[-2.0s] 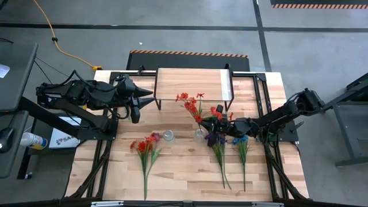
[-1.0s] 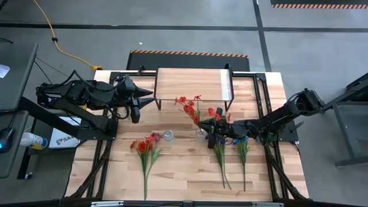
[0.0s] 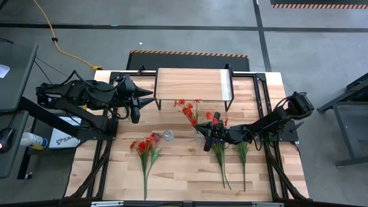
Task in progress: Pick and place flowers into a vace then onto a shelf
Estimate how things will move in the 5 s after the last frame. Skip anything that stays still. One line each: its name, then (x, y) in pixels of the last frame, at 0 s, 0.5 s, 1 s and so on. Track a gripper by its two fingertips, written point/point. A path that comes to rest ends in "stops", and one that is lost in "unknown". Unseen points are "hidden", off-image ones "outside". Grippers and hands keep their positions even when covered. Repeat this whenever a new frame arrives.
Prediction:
red poppy bunch: (195, 116) (199, 117) (201, 118) (202, 120) (203, 123) (203, 124) (203, 121) stops
robot's left gripper: (153, 92)/(156, 99) (153, 92)/(156, 99) (153, 92)/(156, 99) (153, 92)/(156, 99) (153, 92)/(156, 99) (153, 92)/(156, 99) (153, 92)/(156, 99) (153, 102)/(154, 109) (149, 130)/(152, 133) (149, 154)/(154, 156) (143, 171)/(150, 171)
robot's right gripper: (194, 125)/(194, 125) (198, 125)/(198, 125) (198, 128)/(199, 126) (198, 130)/(199, 126) (197, 132)/(199, 127) (203, 132)/(206, 125) (211, 138)/(213, 131) (222, 145)/(221, 139) (230, 138)/(229, 132) (234, 134)/(233, 127) (234, 135)/(233, 129)

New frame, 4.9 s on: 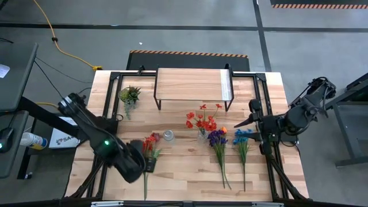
red poppy bunch: (144, 158) (144, 158) (144, 158) (144, 158) (144, 157) (145, 157) (145, 157) (140, 156) (135, 156) (138, 145) (146, 131)
robot's left gripper: (143, 167)/(150, 168) (141, 178)/(148, 178) (140, 174)/(147, 174) (141, 173)/(147, 173) (141, 172)/(147, 172) (142, 167)/(149, 166) (141, 167)/(147, 167) (142, 168)/(143, 168) (136, 166)/(138, 166) (133, 160)/(135, 160) (152, 140)/(153, 140)
robot's right gripper: (234, 135)/(233, 128) (235, 137)/(233, 130) (236, 140)/(234, 134) (237, 142)/(235, 135) (237, 142)/(234, 135) (237, 142)/(234, 135) (236, 140)/(234, 134) (236, 140)/(234, 133) (236, 140)/(234, 133) (235, 137)/(233, 131) (235, 137)/(233, 130)

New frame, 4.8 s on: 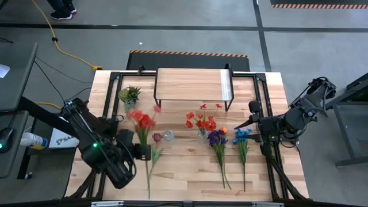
red poppy bunch: (144, 135) (148, 125) (155, 117) (166, 114) (149, 105) (122, 103) (124, 106) (127, 110) (130, 113) (150, 110) (172, 102)
robot's left gripper: (145, 149)/(147, 149) (158, 131)/(159, 132) (163, 130)/(164, 132) (175, 127)/(176, 129) (159, 112)/(160, 114) (136, 113)/(138, 115) (139, 118)/(140, 119) (140, 118)/(140, 119) (143, 123)/(144, 125) (166, 125)/(166, 127) (182, 113)/(182, 115)
robot's right gripper: (235, 137)/(233, 130) (235, 137)/(233, 130) (235, 137)/(233, 130) (235, 137)/(233, 130) (233, 129)/(232, 123) (232, 126)/(232, 119) (230, 121)/(230, 114) (228, 118)/(228, 111) (227, 117)/(227, 111) (227, 121)/(227, 115) (228, 124)/(227, 117)

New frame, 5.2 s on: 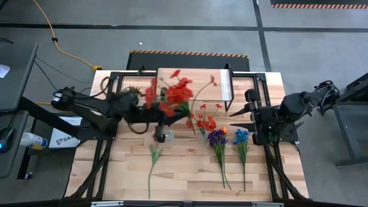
red poppy bunch: (179, 98) (185, 95) (188, 95) (189, 97) (190, 98) (191, 99) (192, 99) (193, 99) (194, 100) (195, 99) (197, 93)
robot's left gripper: (189, 111)/(189, 113) (197, 107)/(197, 109) (198, 108)/(198, 111) (199, 109)/(198, 112) (199, 110)/(198, 112) (199, 111)/(199, 113) (199, 111)/(199, 113) (199, 110)/(199, 112) (200, 107)/(199, 113) (199, 107)/(199, 114) (195, 104)/(195, 112)
robot's right gripper: (229, 124)/(228, 117) (225, 122)/(223, 115) (210, 124)/(207, 111) (203, 123)/(200, 111) (199, 122)/(195, 111) (198, 121)/(194, 111) (197, 117)/(195, 112) (196, 115)/(196, 115) (195, 113)/(195, 113) (196, 110)/(196, 110) (199, 98)/(199, 98)

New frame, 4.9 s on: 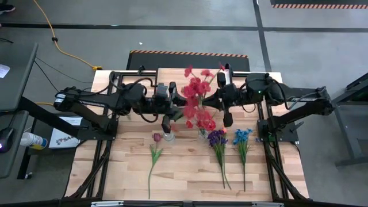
red poppy bunch: (197, 95) (196, 81) (213, 68) (239, 68) (253, 78) (255, 89) (251, 96) (247, 103) (250, 101) (250, 100) (242, 100)
robot's left gripper: (196, 104)/(196, 112) (195, 109)/(194, 116) (190, 108)/(190, 115) (173, 99)/(174, 104) (171, 100)/(173, 105) (171, 100)/(172, 105) (171, 100)/(172, 105) (171, 101)/(172, 106) stops
robot's right gripper: (199, 101)/(199, 101) (199, 92)/(199, 92) (210, 82)/(210, 82) (229, 79)/(229, 79) (245, 97)/(245, 97) (247, 110)/(247, 110) (238, 118)/(238, 118) (237, 118)/(237, 118) (236, 116)/(236, 116) (235, 114)/(235, 114) (228, 114)/(228, 114)

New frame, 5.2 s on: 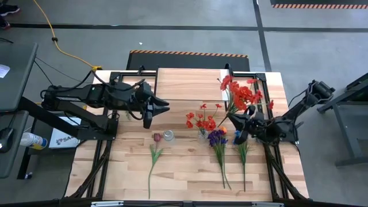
red poppy bunch: (239, 100) (235, 101) (232, 101) (229, 101) (227, 102) (226, 102) (224, 104) (219, 106) (215, 108) (213, 110) (213, 112)
robot's right gripper: (227, 114)/(227, 114) (222, 115)/(222, 115) (219, 116)/(219, 116) (216, 117)/(216, 117) (215, 117)/(215, 117) (214, 117)/(214, 117) (213, 118)/(213, 118) (208, 121)/(208, 121) (208, 122)/(208, 122) (207, 125)/(207, 124) (205, 128)/(206, 126)

